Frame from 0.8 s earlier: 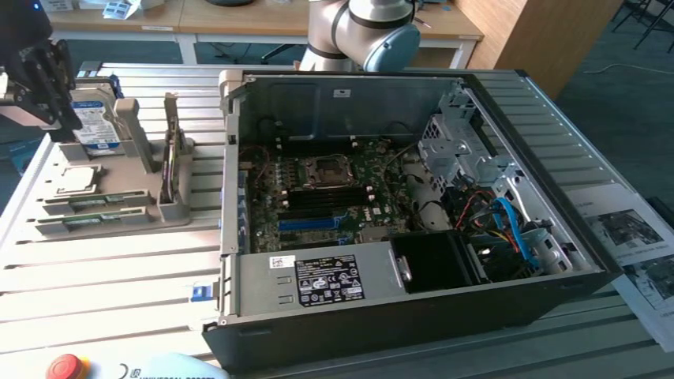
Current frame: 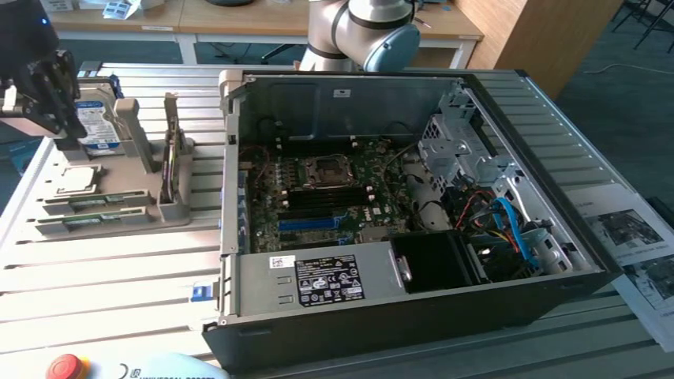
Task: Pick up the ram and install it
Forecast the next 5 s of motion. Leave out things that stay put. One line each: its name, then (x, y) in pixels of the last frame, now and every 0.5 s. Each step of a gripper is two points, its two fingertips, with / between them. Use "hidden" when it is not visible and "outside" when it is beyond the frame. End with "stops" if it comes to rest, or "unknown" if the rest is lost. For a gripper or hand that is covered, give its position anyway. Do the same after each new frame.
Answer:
gripper: (78, 140)/(73, 150) (81, 144)/(76, 155) (84, 149)/(79, 160) (86, 154)/(81, 165) (89, 159)/(84, 170) (91, 164)/(87, 174) (94, 168)/(89, 179) (95, 170)/(90, 180) (95, 171)/(90, 181) (93, 174)/(89, 185) (92, 178)/(87, 189)

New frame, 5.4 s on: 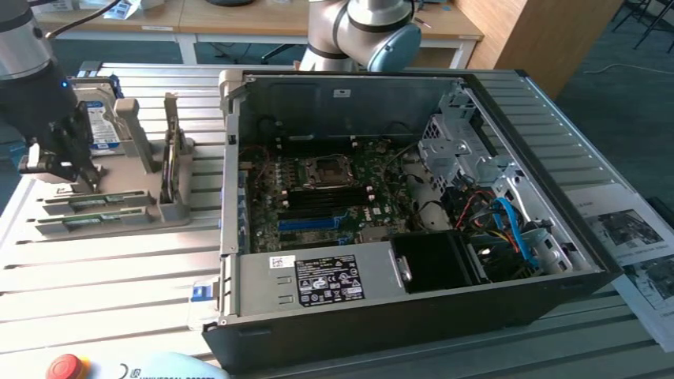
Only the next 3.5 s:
gripper: (91, 180)/(86, 192) (91, 181)/(87, 192) (92, 183)/(88, 194) (94, 185)/(89, 197) (95, 187)/(90, 199) (96, 190)/(92, 201) (97, 192)/(93, 204) (99, 195)/(94, 206)

